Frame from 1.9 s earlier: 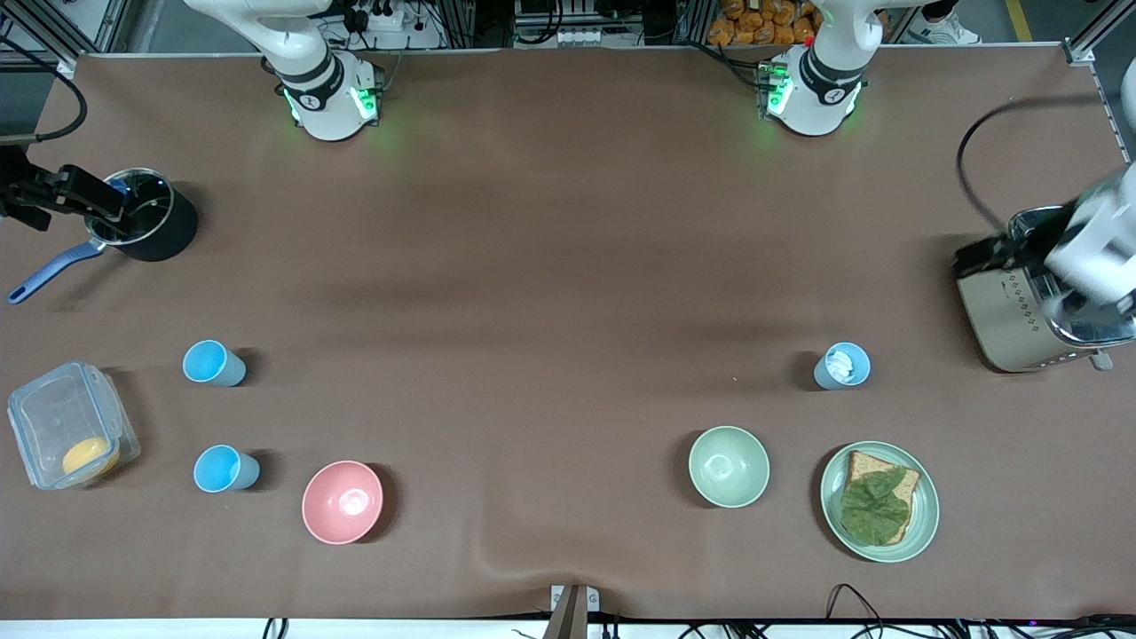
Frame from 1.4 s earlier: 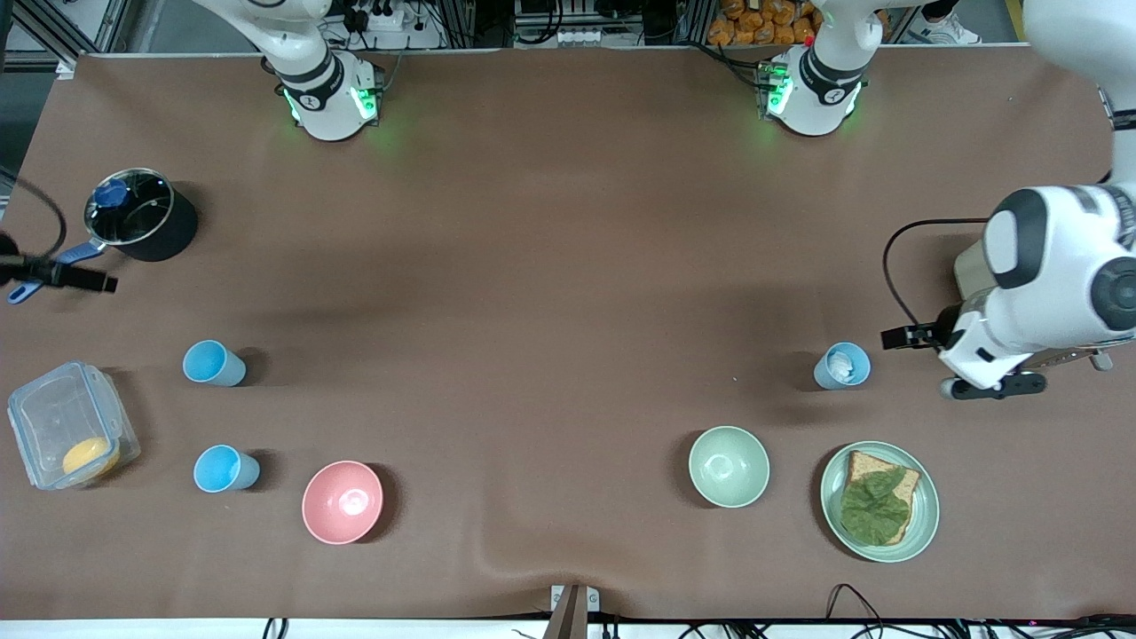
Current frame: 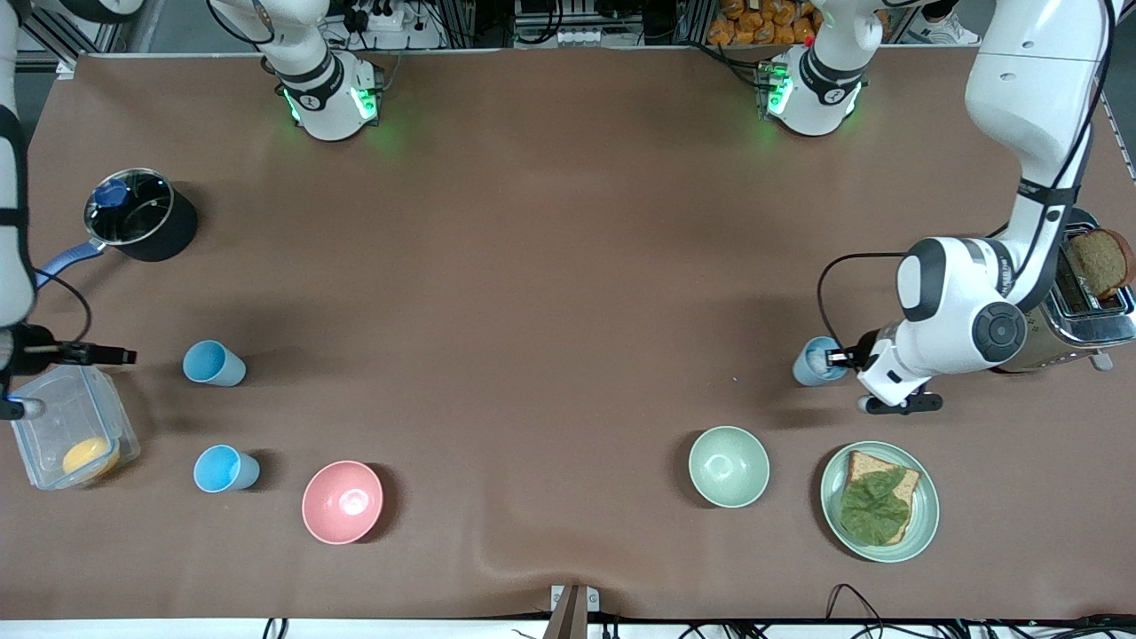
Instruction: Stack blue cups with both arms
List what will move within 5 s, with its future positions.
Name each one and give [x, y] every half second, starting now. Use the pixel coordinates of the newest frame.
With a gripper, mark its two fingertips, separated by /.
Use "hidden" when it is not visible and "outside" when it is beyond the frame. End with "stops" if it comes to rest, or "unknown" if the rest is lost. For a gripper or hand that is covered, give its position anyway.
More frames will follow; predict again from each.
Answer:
plain blue cup: [213, 364] [213, 364] [213, 364] [209, 361] [204, 359] [217, 348] [274, 320] [391, 318] [486, 316] [534, 307] [546, 300]
pale blue cup with white contents: [818, 362] [750, 345] [674, 316] [628, 307] [587, 301] [556, 299] [551, 307] stops
robot's left gripper: [833, 363]/[835, 362] [769, 347]/[770, 346] [683, 312]/[685, 311] [612, 288]/[614, 287] [577, 281]/[578, 280] [568, 289]/[571, 287] [555, 300]/[583, 282] [582, 284]/[623, 252] [716, 326]/[765, 294] [812, 328]/[873, 310] [865, 323]/[929, 309]
robot's right gripper: [83, 354]/[130, 357] [129, 367]/[174, 372] [157, 362]/[200, 367] [181, 360]/[201, 363] [194, 360]/[195, 360] [174, 344]/[176, 344] [244, 314]/[245, 314] [371, 313]/[373, 314] [483, 304]/[484, 305] [525, 291]/[526, 292] [533, 285]/[534, 286]

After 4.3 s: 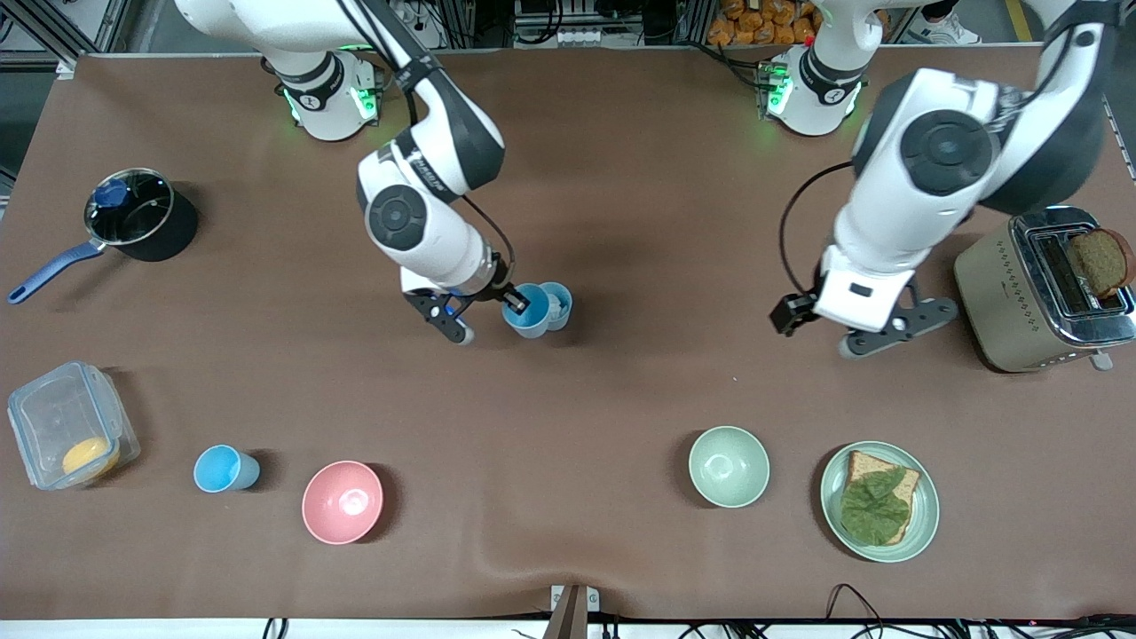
plain blue cup: [527, 311] [545, 300] stops
robot's left gripper: [789, 330]/[846, 307] [852, 323]/[916, 308] [885, 320]/[951, 305] [901, 304]/[968, 287] [936, 298]/[1008, 285] [975, 281]/[1049, 270] [969, 253]/[1042, 242] [940, 256]/[1012, 248] [953, 255]/[1025, 246] stops
robot's right gripper: [516, 297]/[517, 298] [531, 286]/[532, 287] [535, 285]/[536, 286] [536, 282]/[537, 283] [541, 274]/[542, 275] [539, 275]/[540, 277] [523, 267]/[546, 294] [358, 291]/[404, 320] [210, 283]/[269, 289] [70, 241]/[144, 237] [35, 226]/[116, 222]

